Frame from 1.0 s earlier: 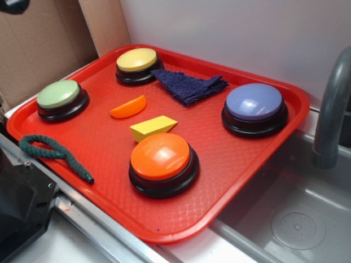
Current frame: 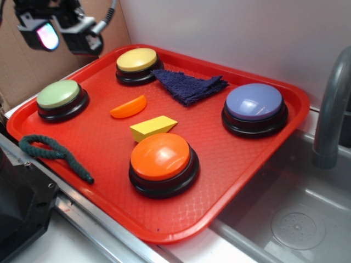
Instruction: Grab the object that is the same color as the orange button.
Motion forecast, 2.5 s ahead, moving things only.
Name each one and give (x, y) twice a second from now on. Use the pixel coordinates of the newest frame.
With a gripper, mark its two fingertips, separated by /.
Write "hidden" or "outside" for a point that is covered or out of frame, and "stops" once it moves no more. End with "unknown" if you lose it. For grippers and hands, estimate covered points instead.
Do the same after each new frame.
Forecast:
orange plastic fruit slice: (129, 107) (129, 107) (128, 108) (127, 110) (125, 95) (123, 76)
robot's right gripper: (58, 51)/(94, 53) (103, 84)/(140, 87) (120, 104)/(154, 105) (128, 106)/(153, 107) (129, 106)/(147, 106) (124, 78)/(143, 76)

